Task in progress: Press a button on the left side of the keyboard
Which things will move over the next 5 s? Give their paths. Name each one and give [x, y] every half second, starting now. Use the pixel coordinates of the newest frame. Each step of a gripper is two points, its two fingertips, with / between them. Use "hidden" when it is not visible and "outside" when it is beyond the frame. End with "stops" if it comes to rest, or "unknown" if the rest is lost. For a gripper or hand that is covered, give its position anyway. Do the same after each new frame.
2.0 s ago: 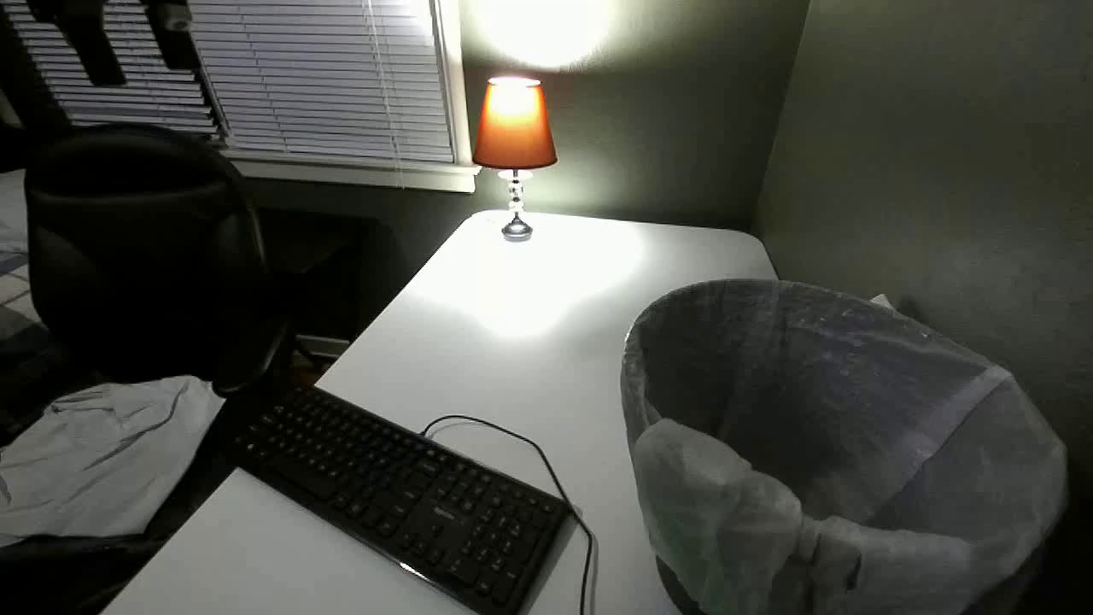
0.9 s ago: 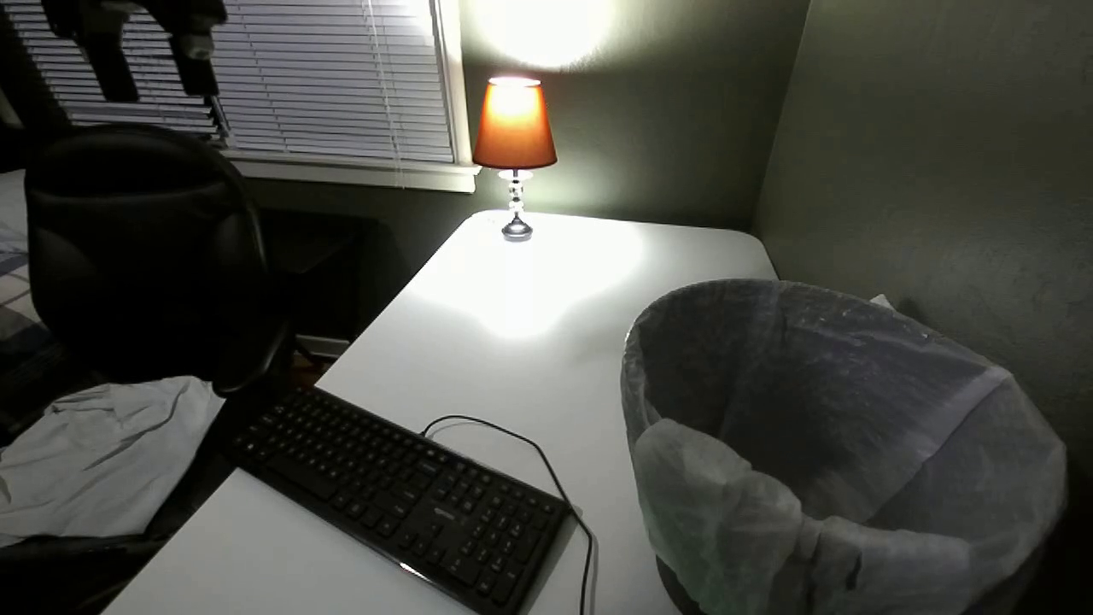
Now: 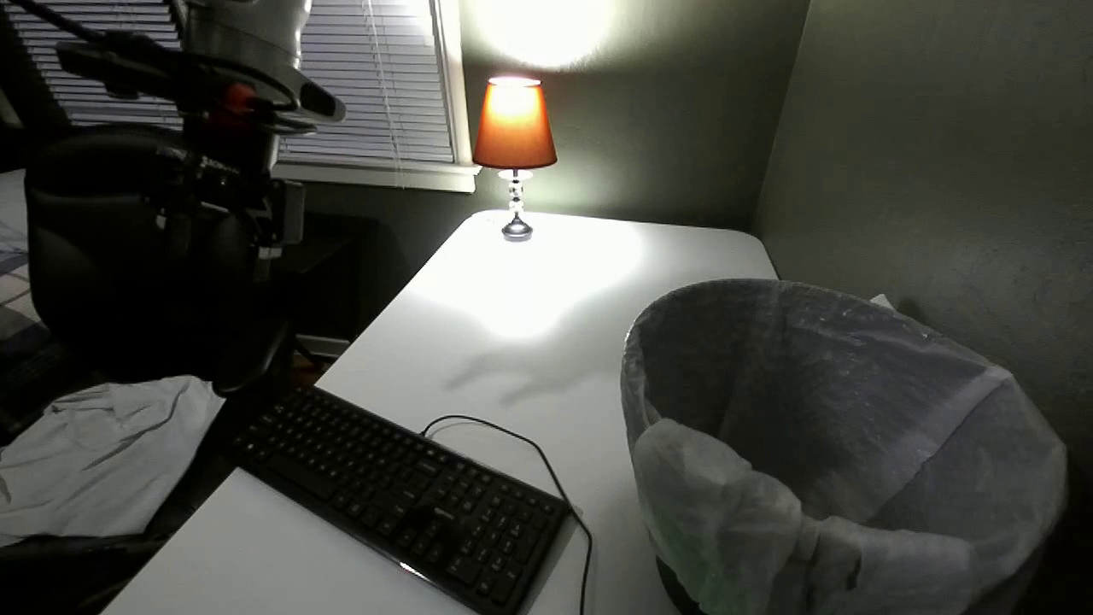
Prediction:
gripper: [257, 279]/[180, 258] [260, 283]/[184, 261] [256, 290]/[182, 270] [266, 321]/[198, 309] [269, 353]/[214, 341] [250, 375]/[233, 371] [225, 396]/[225, 396] [225, 412]/[225, 412] [235, 421]/[234, 421] [245, 422]/[244, 422] [251, 422]/[251, 422]

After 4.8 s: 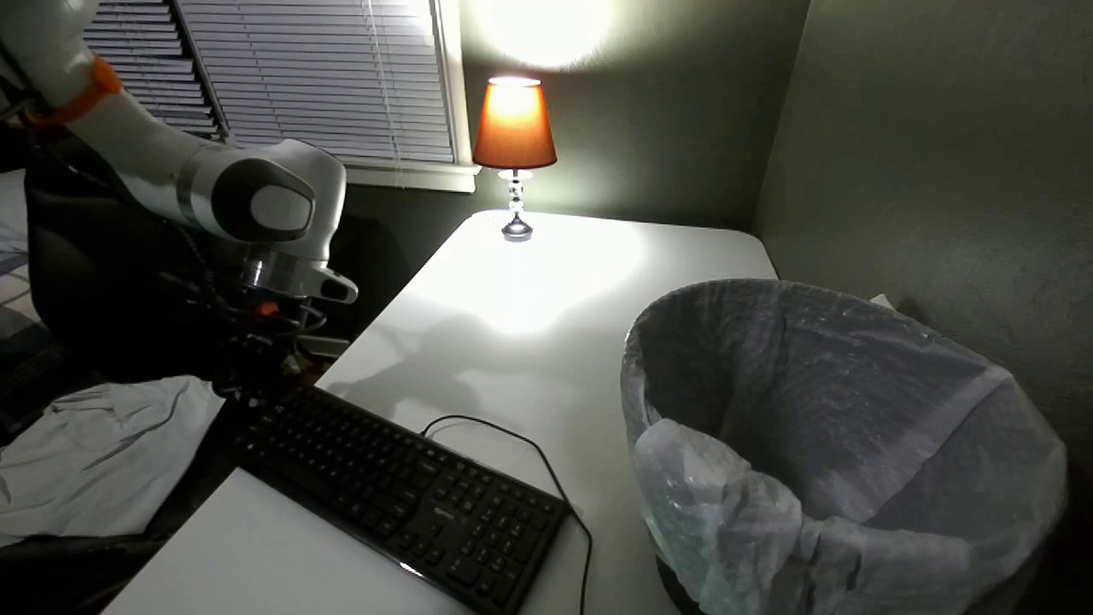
gripper: [249, 421]/[248, 421] [253, 425]/[252, 425] [252, 431]/[252, 431] [255, 434]/[255, 433] [253, 437]/[253, 436] [253, 437]/[252, 436] [266, 419]/[266, 419] [278, 397]/[278, 397] [287, 376]/[263, 366] [308, 343]/[265, 332] [295, 325]/[252, 318]

